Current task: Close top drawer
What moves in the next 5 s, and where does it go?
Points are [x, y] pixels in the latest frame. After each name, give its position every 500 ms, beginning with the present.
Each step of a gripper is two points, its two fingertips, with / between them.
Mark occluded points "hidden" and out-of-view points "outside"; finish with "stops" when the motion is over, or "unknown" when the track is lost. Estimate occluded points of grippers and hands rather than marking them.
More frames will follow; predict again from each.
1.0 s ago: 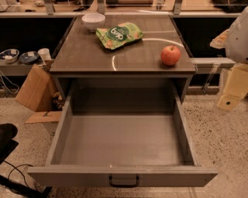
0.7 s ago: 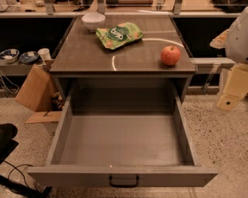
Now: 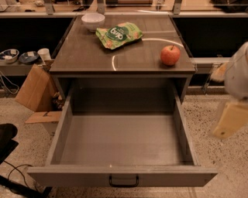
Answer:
gray drawer with black handle: [123, 131] [123, 131] [123, 131] [123, 131] [123, 131] [123, 125] [123, 119] [123, 113] [123, 108] [123, 102] [123, 103]
robot gripper: [211, 78]/[213, 136] [199, 134]/[203, 163] [188, 179]/[193, 196] [185, 191]/[189, 196] [181, 183]/[182, 194] [177, 172]/[176, 183] [167, 159]/[165, 169] [157, 146]/[155, 156] [152, 137]/[150, 146] [152, 127]/[151, 136] [152, 126]/[151, 136]

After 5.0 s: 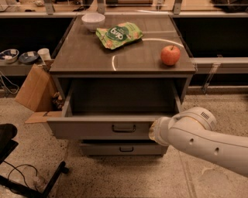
gray drawer with black handle: [123, 103] [123, 100] [123, 97] [124, 94] [124, 91] [124, 88] stops
robot gripper: [152, 126]/[151, 136] [152, 122]/[152, 131] [153, 118]/[152, 127] [153, 113]/[152, 122] [154, 106]/[153, 116] [154, 105]/[154, 114] [154, 105]/[152, 115] [154, 103]/[152, 121] [155, 100]/[153, 132] [155, 102]/[154, 125] [157, 106]/[157, 118]

